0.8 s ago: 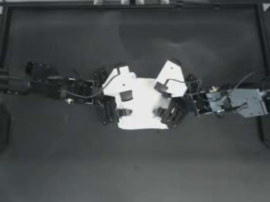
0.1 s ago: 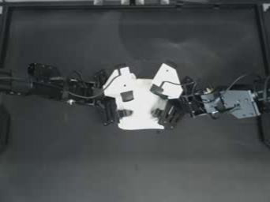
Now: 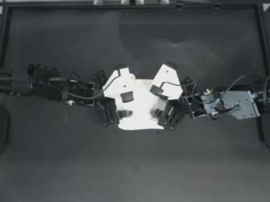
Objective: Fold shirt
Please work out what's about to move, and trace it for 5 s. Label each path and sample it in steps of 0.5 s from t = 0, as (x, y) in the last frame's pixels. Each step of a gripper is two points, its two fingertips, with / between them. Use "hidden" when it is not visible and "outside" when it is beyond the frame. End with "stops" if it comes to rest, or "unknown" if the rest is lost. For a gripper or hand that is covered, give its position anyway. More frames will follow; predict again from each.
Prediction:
white shirt: (141, 104) (139, 115) (136, 126) (136, 129) (137, 130) (138, 130) (138, 130) (136, 130) stops
left gripper: (132, 113)/(128, 88) (130, 124)/(127, 98) (127, 135)/(125, 109) (128, 134)/(126, 109) (131, 127)/(128, 103) (135, 128)/(132, 105) (135, 131)/(132, 109) (132, 131)/(130, 110) (130, 127)/(128, 105) (126, 144)/(126, 121) (121, 149)/(121, 126)
right gripper: (151, 112)/(159, 91) (150, 125)/(157, 103) (149, 137)/(155, 114) (147, 143)/(151, 121) (145, 146)/(148, 125) (144, 142)/(146, 122) (145, 138)/(147, 118) (147, 135)/(149, 115) (147, 127)/(150, 107) stops

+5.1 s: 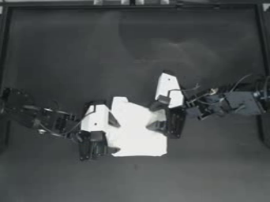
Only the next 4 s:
left gripper: (121, 149)/(120, 127) (122, 149)/(122, 127) (121, 149)/(122, 127) (122, 146)/(122, 122) (126, 138)/(125, 113) (121, 131)/(119, 106) (116, 125)/(112, 100) (105, 123)/(101, 99) (95, 122)/(91, 97)
right gripper: (146, 127)/(150, 109) (145, 127)/(149, 109) (145, 125)/(149, 107) (145, 116)/(147, 98) (149, 112)/(151, 93) (154, 113)/(156, 92) (157, 119)/(160, 98) (165, 121)/(168, 98) (174, 117)/(178, 96)

